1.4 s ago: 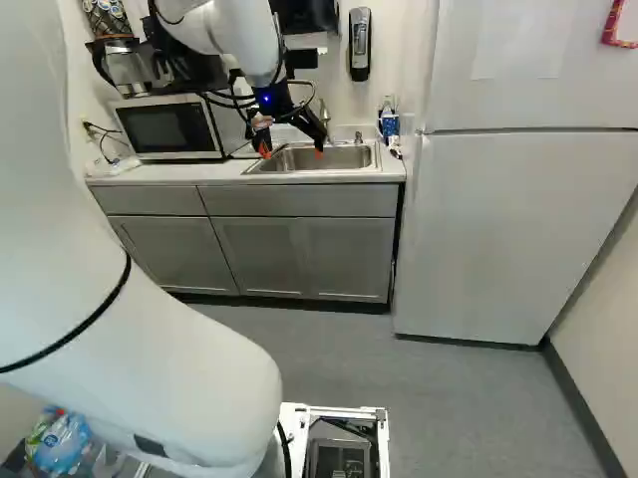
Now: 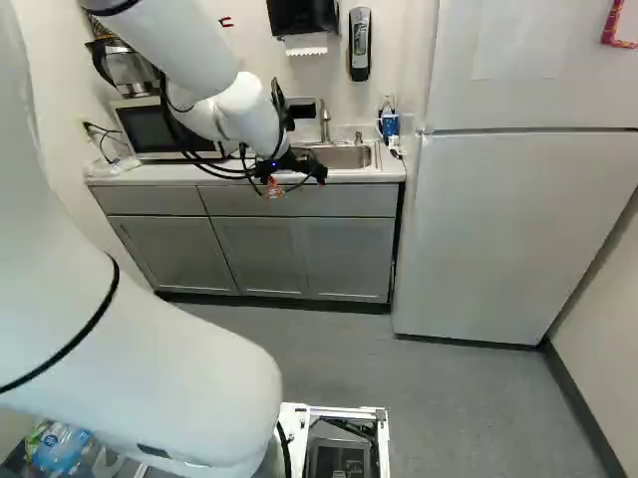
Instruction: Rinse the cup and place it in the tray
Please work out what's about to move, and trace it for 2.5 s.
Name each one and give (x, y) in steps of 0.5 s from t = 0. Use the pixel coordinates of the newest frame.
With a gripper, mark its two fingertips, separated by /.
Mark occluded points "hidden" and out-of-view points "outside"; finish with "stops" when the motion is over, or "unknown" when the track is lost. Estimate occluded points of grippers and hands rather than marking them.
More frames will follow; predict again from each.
black gripper with orange fingertips: (270, 183)/(322, 183) (269, 196)/(322, 195) (269, 208)/(321, 207) (268, 219)/(321, 218) (266, 226)/(319, 225) (266, 230)/(319, 228)

